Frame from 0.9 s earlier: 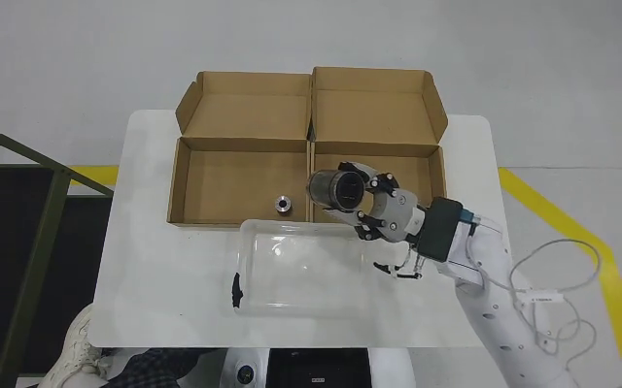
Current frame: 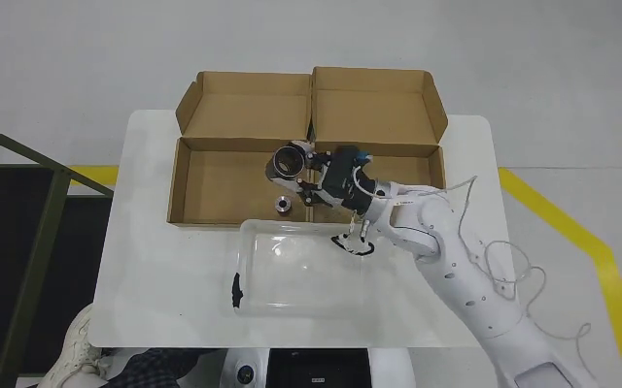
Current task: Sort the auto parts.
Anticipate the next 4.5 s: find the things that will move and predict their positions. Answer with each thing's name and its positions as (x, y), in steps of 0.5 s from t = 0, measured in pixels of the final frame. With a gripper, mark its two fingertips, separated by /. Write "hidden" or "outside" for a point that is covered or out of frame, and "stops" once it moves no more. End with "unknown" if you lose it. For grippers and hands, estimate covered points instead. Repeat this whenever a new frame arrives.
dark metal cylindrical sleeve: (286, 164) (283, 170) (281, 176) (281, 180) stops
robot's right gripper: (272, 179)/(286, 149) (264, 171)/(279, 148) (266, 181)/(281, 161) (269, 183)/(283, 165) (267, 185)/(282, 166) (254, 198)/(285, 153) (259, 195)/(303, 140) (320, 196)/(381, 149) (394, 219)/(467, 191) (421, 233)/(496, 212)

